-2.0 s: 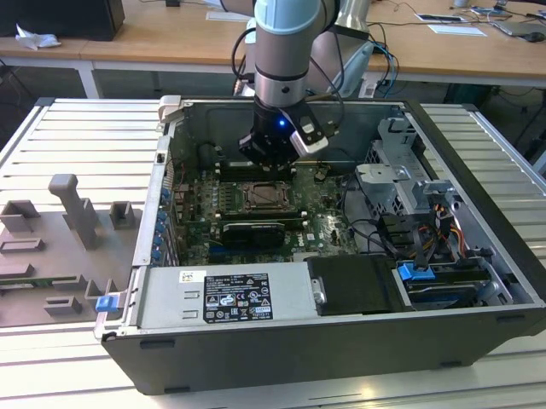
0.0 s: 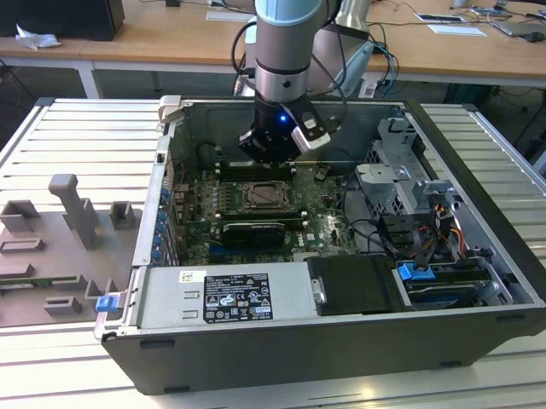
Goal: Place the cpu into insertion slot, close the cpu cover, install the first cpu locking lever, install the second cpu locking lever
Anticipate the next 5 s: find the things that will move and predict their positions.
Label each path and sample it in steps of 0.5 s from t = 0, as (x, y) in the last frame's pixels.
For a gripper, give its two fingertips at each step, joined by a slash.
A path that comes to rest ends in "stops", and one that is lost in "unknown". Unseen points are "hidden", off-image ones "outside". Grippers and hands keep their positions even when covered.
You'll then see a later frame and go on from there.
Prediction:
gripper: (274, 178)/(273, 178) (274, 173)/(274, 173) (274, 175)/(274, 175) (275, 176)/(274, 176) (275, 169)/(275, 169) (276, 170)/(275, 170) (278, 182)/(277, 182) (278, 186)/(278, 186) (278, 188)/(278, 189) stops

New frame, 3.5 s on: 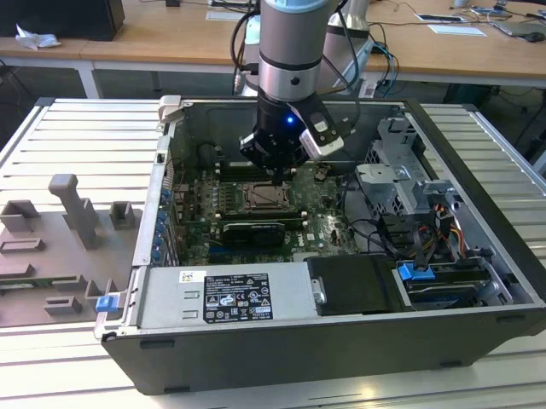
metal cpu locking lever: (284, 199) (284, 199) (283, 199) (282, 199) (280, 200) (277, 201) (275, 201) (272, 202) (269, 204) (267, 205) (265, 207)
gripper: (278, 186)/(278, 186) (278, 188)/(278, 189) (279, 191)/(278, 191) (279, 192)/(279, 192) (278, 195)/(278, 196) (271, 199)/(271, 199) (269, 200)/(269, 201) (260, 201)/(260, 201) (256, 203)/(255, 203) (252, 206)/(251, 206) (251, 211)/(250, 211)

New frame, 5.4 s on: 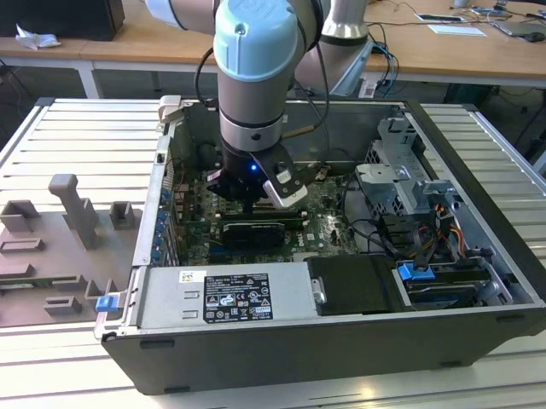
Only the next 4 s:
gripper: (249, 212)/(249, 213) (248, 214)/(248, 214) (246, 215)/(245, 215) (245, 215)/(245, 215) (243, 215)/(243, 215) (242, 215)/(242, 215) (242, 211)/(242, 211) (242, 205)/(241, 205) (242, 201)/(241, 201)

